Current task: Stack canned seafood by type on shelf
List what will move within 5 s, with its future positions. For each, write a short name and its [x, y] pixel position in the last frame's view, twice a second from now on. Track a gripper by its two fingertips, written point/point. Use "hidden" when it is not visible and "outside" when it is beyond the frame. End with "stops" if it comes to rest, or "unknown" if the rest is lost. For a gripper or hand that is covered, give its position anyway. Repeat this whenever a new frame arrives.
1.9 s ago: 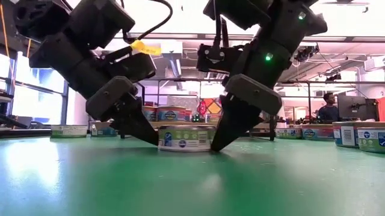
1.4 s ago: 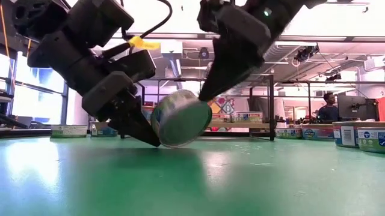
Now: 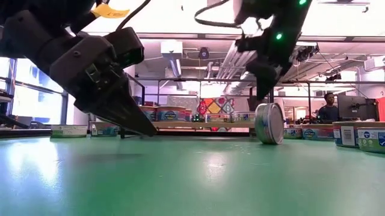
green-label tuna can: [269, 124] [277, 124] [283, 125] [282, 125] [272, 125] [251, 124] [229, 123] [232, 122] [250, 120] [233, 120] [202, 126]
robot's left gripper: [153, 132]/[153, 132] [151, 133]/[151, 133] [151, 133]/[151, 133] [150, 132]/[150, 132] [157, 122]/[157, 122] [166, 115]/[166, 115] [174, 117]/[177, 116] [175, 122]/[178, 121] [175, 122]/[178, 121] [171, 74]/[173, 76] [165, 57]/[166, 59]
robot's right gripper: [259, 100]/[265, 95] [259, 100]/[262, 98] [283, 91]/[287, 85] [299, 89]/[298, 84] [287, 110]/[292, 109] [271, 95]/[271, 99] [243, 108]/[242, 109] [258, 139]/[260, 133] [241, 132]/[244, 132] [210, 97]/[212, 105] [164, 122]/[171, 135]

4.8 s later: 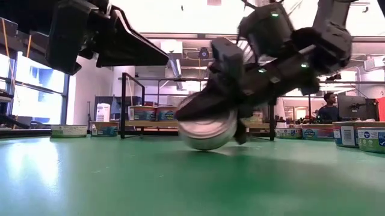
green-label tuna can: [207, 121] [194, 132] [200, 139] [200, 139] [204, 139] [196, 137] [185, 134] [174, 132] [178, 135] stops
robot's left gripper: [166, 56]/[167, 59] [170, 72]/[172, 72] [183, 90]/[187, 88] [185, 105]/[185, 105] [182, 132]/[182, 132] [167, 147]/[167, 147] [145, 137]/[145, 137] [159, 112]/[159, 112] [171, 128]/[171, 128] [179, 109]/[179, 109] [159, 128]/[159, 128]
robot's right gripper: [177, 119]/[181, 128] [171, 113]/[180, 130] [233, 100]/[238, 107] [247, 119]/[251, 121] [244, 120]/[248, 122] [232, 114]/[217, 92] [216, 133]/[213, 120] [209, 136]/[207, 127] [218, 142]/[217, 137] [221, 132]/[220, 127] [212, 123]/[213, 120]

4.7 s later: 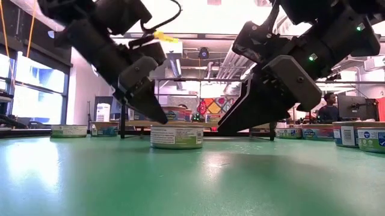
green-label tuna can: [177, 137] [177, 137] [176, 137] [174, 138] [179, 138] [171, 138] [171, 134] [170, 137] [169, 132] [168, 125] [166, 118]
robot's left gripper: [166, 122]/[166, 122] [158, 129]/[158, 129] [152, 127]/[152, 127] [156, 124]/[156, 124] [154, 138]/[154, 138] [171, 108]/[171, 108] [176, 128]/[176, 128] [175, 135]/[175, 135] [177, 121]/[177, 121] [184, 134]/[184, 134] [181, 145]/[181, 145]
robot's right gripper: [219, 132]/[219, 127] [204, 113]/[203, 108] [213, 123]/[201, 104] [211, 121]/[202, 106] [206, 142]/[195, 118] [187, 118]/[186, 99] [199, 118]/[194, 94] [198, 118]/[190, 94] [196, 115]/[189, 93] [195, 116]/[186, 95] [188, 113]/[183, 93]

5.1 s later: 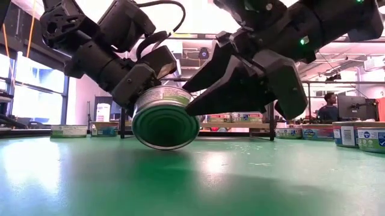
green-label tuna can: [166, 118] [168, 117] [239, 68] [220, 76] [219, 82] [218, 106] [215, 112] [216, 117] [217, 117] stops
robot's left gripper: [181, 145]/[181, 145] [181, 143]/[181, 143] [140, 129]/[140, 129] [131, 129]/[131, 129] [129, 120]/[129, 120] [130, 111]/[130, 111] [130, 112]/[130, 112] [131, 111]/[131, 111] [132, 109]/[132, 109] [131, 108]/[131, 108] [99, 60]/[99, 60]
robot's right gripper: [186, 111]/[184, 92] [172, 119]/[175, 108] [240, 66]/[239, 62] [222, 74]/[223, 69] [220, 84]/[219, 77] [221, 110]/[220, 103] [223, 118]/[221, 105] [206, 98]/[209, 96] [218, 112]/[219, 112] [220, 93]/[220, 93] [211, 72]/[211, 72]

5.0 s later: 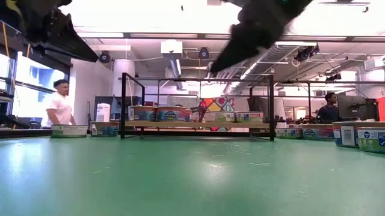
green-label tuna can: [69, 131] [69, 131] [69, 131] [75, 132] [101, 134] [122, 135] [126, 136] [138, 136] [165, 137] [175, 134] [163, 132]
robot's left gripper: [99, 60]/[99, 60] [63, 103]/[63, 103] [71, 115]/[71, 115] [69, 128]/[69, 128] [84, 130]/[84, 130] [184, 51]/[184, 51] [125, 67]/[125, 67] [100, 129]/[100, 129] [140, 144]/[140, 144] [159, 140]/[159, 140] [120, 110]/[120, 110]
robot's right gripper: [211, 72]/[211, 72] [285, 82]/[285, 82] [283, 78]/[283, 78] [284, 77]/[284, 77] [284, 77]/[284, 77] [282, 74]/[282, 74] [239, 63]/[243, 62] [240, 106]/[236, 96] [203, 136]/[201, 134] [186, 153]/[188, 146] [186, 151]/[186, 147]

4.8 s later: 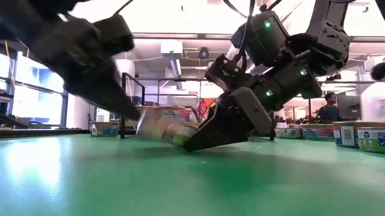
green-label tuna can: [168, 128] [156, 137] [164, 124] [167, 124] [165, 136] [164, 137] [167, 137] [169, 137] [171, 138] [176, 137] [186, 134]
robot's left gripper: [140, 116]/[140, 116] [132, 122]/[132, 122] [154, 144]/[154, 144] [156, 143]/[156, 143] [121, 132]/[121, 132] [147, 124]/[147, 124] [151, 130]/[151, 130] [153, 129]/[153, 129] [157, 129]/[157, 129] [167, 120]/[167, 120] [168, 144]/[168, 144]
robot's right gripper: [186, 152]/[186, 147] [186, 153]/[187, 149] [177, 133]/[183, 141] [184, 114]/[196, 133] [195, 131]/[207, 146] [203, 135]/[212, 147] [219, 98]/[216, 100] [187, 140]/[182, 113] [200, 131]/[194, 108] [217, 130]/[213, 107] [187, 122]/[185, 101]

